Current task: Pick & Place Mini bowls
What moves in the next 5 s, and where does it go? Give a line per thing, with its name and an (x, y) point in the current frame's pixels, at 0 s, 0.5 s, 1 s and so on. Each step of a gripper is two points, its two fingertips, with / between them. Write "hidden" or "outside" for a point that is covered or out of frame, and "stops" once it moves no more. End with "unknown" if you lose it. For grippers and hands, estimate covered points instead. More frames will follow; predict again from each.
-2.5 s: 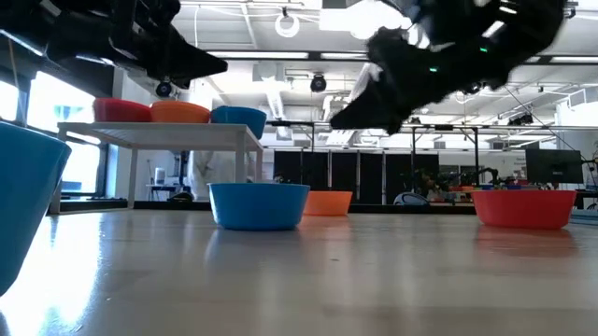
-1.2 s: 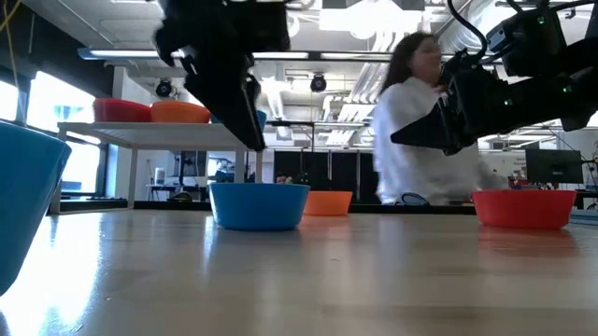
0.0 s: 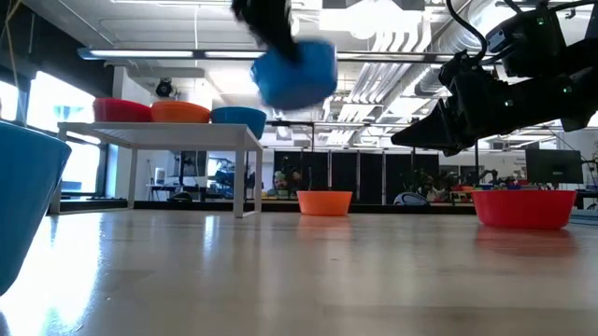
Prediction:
blue mini bowl: (295, 75) (255, 69) (240, 93) (239, 105) (238, 116) stops
blue mini bowl: (21, 201) (21, 201) (21, 201) (21, 201) (21, 201) (21, 201) (21, 201) (21, 201) (21, 201) (21, 201) (61, 164)
robot's left gripper: (296, 71)/(296, 71) (267, 63)/(267, 63) (252, 90)/(252, 90) (251, 106)/(251, 106) (247, 107)/(251, 106) (261, 83)/(262, 82) (264, 75)/(263, 74) (204, 20)/(202, 17) (91, 76)/(79, 68) (33, 166)/outside (28, 191)/(24, 190)

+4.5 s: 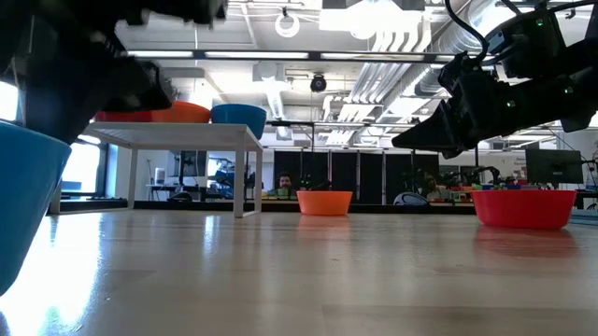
blue mini bowl: (21, 201) (61, 164) (110, 145) (146, 180) (154, 193) (156, 196) (153, 199) (150, 202) (151, 202) (153, 202) (183, 162)
robot's left gripper: (33, 166)/outside (28, 191)/(24, 190) (157, 116)/(156, 116) (123, 173)/(123, 173) (150, 167)/(150, 167) (133, 172)/(137, 173) (150, 138)/(147, 137) (120, 178)/(104, 182) (129, 177)/(115, 184) (131, 199)/(120, 208) (136, 191)/(136, 191)

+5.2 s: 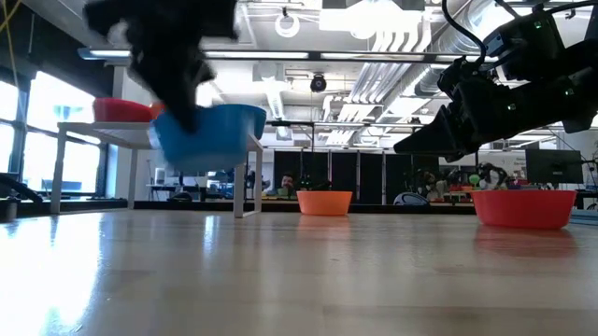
blue mini bowl: (201, 139) (252, 67) (278, 29) (266, 36) (258, 52) (251, 82) (243, 100) (238, 108) (238, 117) stops
robot's left gripper: (189, 136)/(189, 136) (271, 25)/(270, 24) (278, 19)/(278, 19) (268, 32)/(268, 32) (259, 44)/(259, 44) (252, 72)/(252, 72) (247, 99)/(247, 99) (242, 99)/(243, 99) (242, 86)/(243, 86) (282, 37)/(282, 37) (297, 76)/(297, 76)

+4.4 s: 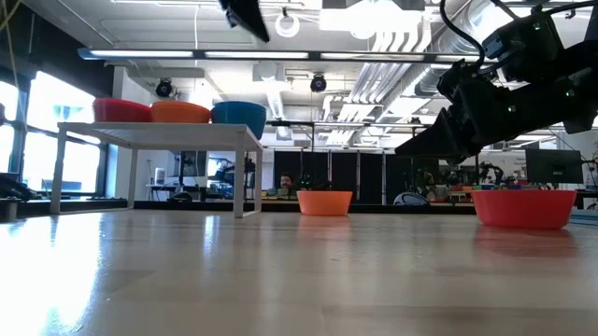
red mini bowl: (523, 208) (523, 208) (523, 208) (523, 208) (523, 208) (523, 208) (519, 197) (519, 187) (541, 189) (564, 198) (579, 207)
robot's left gripper: (267, 44)/(267, 44) (298, 65)/(298, 65) (309, 85)/(309, 85) (271, 80)/(271, 80) (242, 95)/(242, 95) stops
robot's right gripper: (396, 152)/(396, 152) (398, 151)/(398, 151) (395, 144)/(395, 144) (396, 147)/(396, 147) (421, 142)/(421, 142) (508, 169)/(518, 169) (505, 190)/(517, 191) (506, 211)/(511, 212) (498, 201)/(507, 204) (517, 202)/(523, 206) (524, 195)/(527, 201)

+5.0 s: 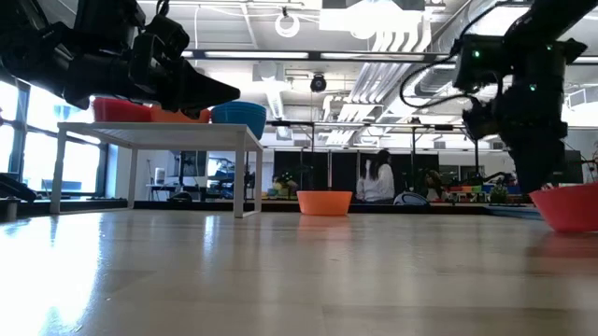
red mini bowl: (579, 207) (570, 209) (561, 211) (482, 193) (315, 162) (233, 195) (218, 206) stops
robot's left gripper: (239, 93)/(239, 93) (239, 93)/(239, 93) (239, 94)/(239, 94) (239, 94)/(239, 94) (239, 94)/(239, 94) (239, 97)/(239, 97) (238, 100)/(238, 100) (242, 100)/(242, 100) (246, 99)/(246, 99) (216, 120)/(204, 117) (178, 179)/(149, 186)
robot's right gripper: (524, 195)/(527, 201) (528, 175)/(522, 177) (565, 213)/(549, 215) (510, 196)/(510, 197) (345, 154)/(345, 154) (271, 190)/(272, 190) (265, 159)/(268, 162) (321, 134)/(321, 134) (375, 139)/(375, 139) (379, 139)/(379, 139) (382, 139)/(382, 139)

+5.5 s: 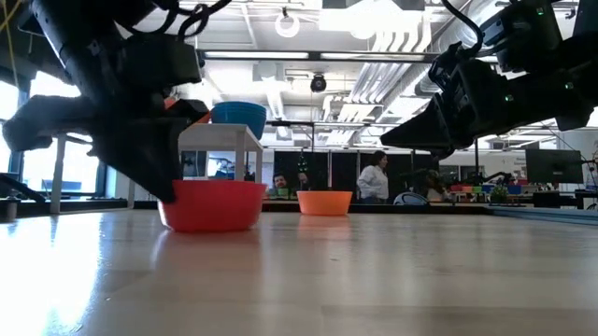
red mini bowl: (211, 205) (249, 84) (207, 36) (151, 69) (133, 90) (126, 105) (125, 112) stops
robot's left gripper: (177, 200)/(169, 203) (223, 66)/(222, 66) (211, 15)/(211, 15) (161, 58)/(161, 58) (147, 80)/(147, 80) (144, 97)/(145, 97) (136, 89)/(143, 90) (190, 56)/(190, 56) (215, 32)/(215, 32) (223, 33)/(223, 33) (225, 40)/(225, 40)
robot's right gripper: (382, 140)/(382, 140) (382, 140)/(382, 140) (382, 141)/(382, 141) (382, 140)/(382, 140) (382, 141)/(382, 141) (383, 143)/(383, 143) (383, 143)/(383, 143) (384, 147)/(384, 147) (359, 158)/(359, 158) (353, 153)/(364, 157) (342, 193)/(353, 196)

